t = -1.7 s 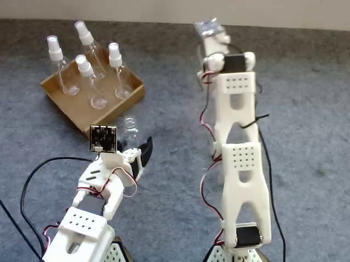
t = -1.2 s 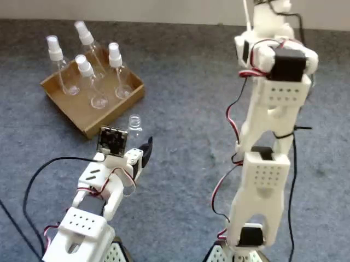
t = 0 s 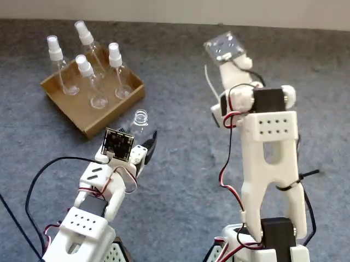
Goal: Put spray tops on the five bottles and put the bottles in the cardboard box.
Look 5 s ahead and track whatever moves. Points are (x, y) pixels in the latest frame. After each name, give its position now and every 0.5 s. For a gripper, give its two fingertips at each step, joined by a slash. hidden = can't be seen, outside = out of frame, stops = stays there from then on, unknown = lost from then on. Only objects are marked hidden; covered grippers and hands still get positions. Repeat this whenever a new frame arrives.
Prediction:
white spray top with tube: (218, 99) (209, 128) (201, 151) (201, 152) (201, 149) (201, 149) (201, 149) (201, 149) (197, 148) (194, 146) (198, 143)
right gripper: (221, 116)/(230, 110) (216, 139)/(222, 132) (212, 159)/(216, 150) (212, 162)/(219, 150) (216, 157)/(229, 147) (219, 150)/(232, 152) (219, 145)/(230, 159) (217, 146)/(221, 163) (213, 144)/(215, 156) (211, 140)/(214, 150) (215, 137)/(225, 146)

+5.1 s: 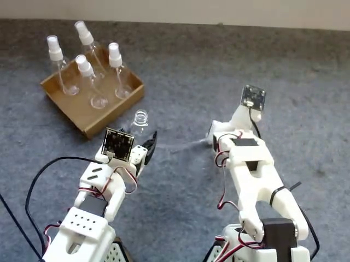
clear plastic bottle: (136, 135) (136, 135) (136, 135) (136, 135) (136, 135) (136, 135) (136, 135) (136, 135) (139, 137) (159, 152) (168, 163)
white spray top with tube: (199, 142) (199, 140) (199, 139) (199, 139) (197, 130) (202, 147) (200, 147) (197, 142) (203, 128) (211, 108) (211, 98)
left gripper: (124, 128)/(157, 130) (124, 128)/(157, 130) (124, 128)/(157, 130) (124, 128)/(157, 130) (124, 128)/(157, 130) (124, 128)/(157, 130) (124, 128)/(157, 130) (124, 128)/(157, 130) (128, 130)/(160, 134) (150, 144)/(180, 154) (161, 152)/(189, 167)
right gripper: (217, 136)/(228, 145) (218, 135)/(227, 147) (219, 133)/(226, 149) (211, 131)/(217, 145) (210, 127)/(216, 138) (211, 134)/(218, 143) (209, 134)/(216, 142) (205, 128)/(213, 136) (204, 109)/(215, 112) (209, 92)/(223, 93) (208, 86)/(226, 87)

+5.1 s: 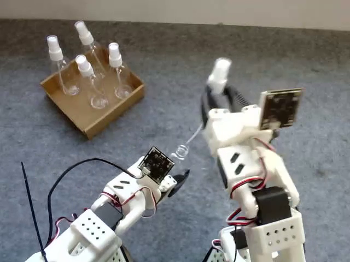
clear plastic bottle: (170, 164) (170, 164) (170, 164) (170, 164) (170, 163) (174, 156) (173, 153) (166, 142) (162, 140) (170, 152) (171, 153)
white spray top with tube: (211, 97) (205, 102) (204, 104) (206, 105) (202, 111) (190, 127) (182, 136) (171, 123) (170, 121) (181, 137) (181, 139)
left gripper: (162, 153)/(190, 169) (162, 153)/(190, 169) (162, 153)/(190, 169) (162, 153)/(190, 169) (163, 152)/(190, 168) (165, 143)/(192, 160) (164, 138)/(190, 156) (153, 129)/(183, 139) (153, 126)/(185, 134) (162, 139)/(194, 152) (162, 140)/(193, 154)
right gripper: (208, 85)/(226, 86) (200, 90)/(218, 89) (199, 93)/(217, 91) (202, 94)/(220, 93) (197, 100)/(214, 99) (186, 119)/(202, 117) (182, 134)/(200, 129) (194, 133)/(221, 127) (225, 109)/(250, 110) (219, 120)/(225, 120) (207, 110)/(212, 110)

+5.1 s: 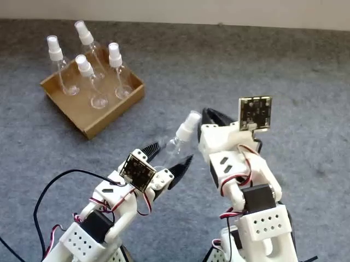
clear plastic bottle: (171, 153) (171, 154) (154, 144) (127, 131) (124, 127) (132, 128) (145, 133) (155, 137) (157, 140) stops
white spray top with tube: (181, 139) (179, 140) (160, 127) (130, 112) (125, 108) (133, 110) (148, 116) (158, 120) (160, 125) (156, 129) (151, 132)
left gripper: (162, 141)/(193, 154) (162, 141)/(192, 156) (144, 132)/(176, 141) (115, 118)/(150, 120) (109, 113)/(146, 113) (117, 114)/(155, 115) (131, 118)/(169, 122) (142, 121)/(180, 128) (145, 124)/(182, 132) (143, 126)/(181, 134) (140, 127)/(179, 133)
right gripper: (205, 108)/(209, 108) (196, 115)/(200, 114) (192, 124)/(196, 123) (186, 134)/(190, 133) (168, 146)/(171, 145) (149, 160)/(152, 158) (137, 169)/(141, 166) (139, 168)/(142, 164) (144, 164)/(148, 160) (149, 161)/(152, 157) (154, 157)/(157, 154)

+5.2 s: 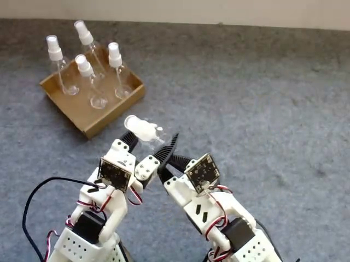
clear plastic bottle: (156, 142) (125, 129) (81, 120) (79, 112) (78, 104) (76, 98) (74, 94) (74, 94) (76, 98) (78, 102) (80, 103)
white spray top with tube: (149, 133) (118, 118) (68, 110) (67, 100) (66, 91) (64, 85) (63, 80) (63, 80) (64, 83) (65, 87) (68, 89)
clear spray bottle with white top: (91, 82) (91, 82) (91, 82) (91, 82) (91, 82) (91, 82) (92, 81) (90, 79) (86, 76) (83, 73) (83, 73)
clear spray bottle with white top: (92, 51) (92, 51) (92, 51) (92, 51) (92, 51) (92, 51) (92, 51) (93, 49) (94, 46) (96, 43) (97, 49)
left gripper: (138, 127)/(178, 133) (106, 118)/(145, 118) (56, 110)/(95, 101) (57, 104)/(92, 97) (58, 98)/(89, 92) (57, 94)/(87, 88) (55, 90)/(84, 85) (56, 90)/(84, 84) (57, 92)/(85, 86) (59, 94)/(86, 87) (62, 99)/(92, 93)
right gripper: (156, 156)/(159, 153) (162, 151)/(165, 148) stops

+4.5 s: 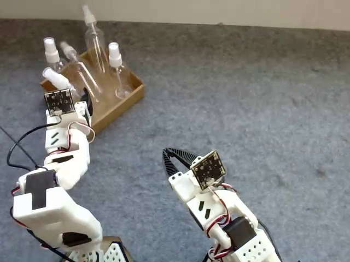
clear plastic bottle: (78, 102) (80, 103) (81, 105) (81, 108) stops
white spray top with tube: (65, 87) (68, 89) (71, 92) (73, 94) stops
clear spray bottle with white top: (96, 43) (97, 49) (99, 56) (100, 60) stops
left gripper: (59, 94)/(86, 87) (62, 99)/(92, 93) (66, 104)/(97, 99) (65, 107)/(100, 102) (61, 112)/(99, 110) (61, 122)/(85, 122) (70, 136)/(84, 136) (84, 146)/(99, 146) (86, 150)/(101, 150) (78, 148)/(90, 148) (85, 155)/(94, 156)

